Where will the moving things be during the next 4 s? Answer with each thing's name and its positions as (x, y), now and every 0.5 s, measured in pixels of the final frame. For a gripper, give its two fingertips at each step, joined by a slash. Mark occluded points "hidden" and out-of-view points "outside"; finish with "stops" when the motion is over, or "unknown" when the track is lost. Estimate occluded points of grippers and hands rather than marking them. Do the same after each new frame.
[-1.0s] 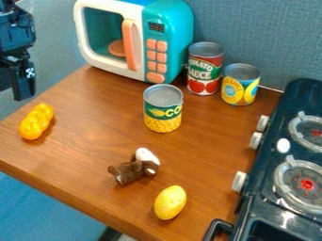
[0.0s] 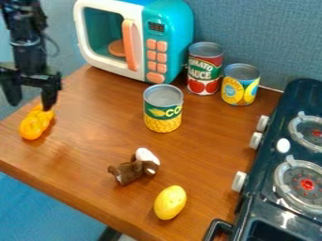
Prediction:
orange-yellow toy bread: (37, 121) (36, 121) (31, 122) (47, 120) (63, 118) (80, 129) (90, 145) (90, 153) (90, 161)
black robot gripper: (15, 105)/(47, 110) (21, 116)/(52, 120) (15, 125)/(45, 131) (34, 121)/(60, 130) (54, 117)/(75, 129) (71, 127)/(89, 141) (79, 138)/(96, 153) (73, 137)/(93, 153) (68, 136)/(90, 153)

